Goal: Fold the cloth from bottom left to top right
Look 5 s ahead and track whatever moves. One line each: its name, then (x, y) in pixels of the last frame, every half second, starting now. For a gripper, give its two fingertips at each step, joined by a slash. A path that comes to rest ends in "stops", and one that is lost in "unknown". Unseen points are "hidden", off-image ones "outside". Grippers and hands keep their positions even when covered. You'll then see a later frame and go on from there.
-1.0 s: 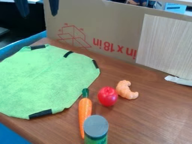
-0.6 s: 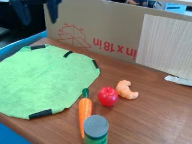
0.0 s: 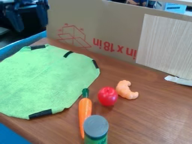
green cloth with black tape: (40, 80) (40, 80) (40, 80) (40, 80) (40, 80) (40, 80) (40, 80) (39, 80) (37, 81) (41, 81) (49, 82)
black robot gripper: (20, 31)/(44, 26) (8, 39)/(30, 34) (0, 47)/(17, 41) (0, 57)/(4, 51) outside outside outside outside outside (7, 69)/(13, 68) (36, 65)/(41, 64)

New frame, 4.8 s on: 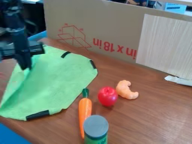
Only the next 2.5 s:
green cloth with black tape: (46, 82) (54, 82) (61, 79) (65, 77) stops
black robot gripper: (24, 69)/(30, 68) (53, 58)/(58, 56) (70, 57)/(75, 56) (83, 61)/(88, 60) (80, 59)/(91, 56) (73, 56)/(92, 50)

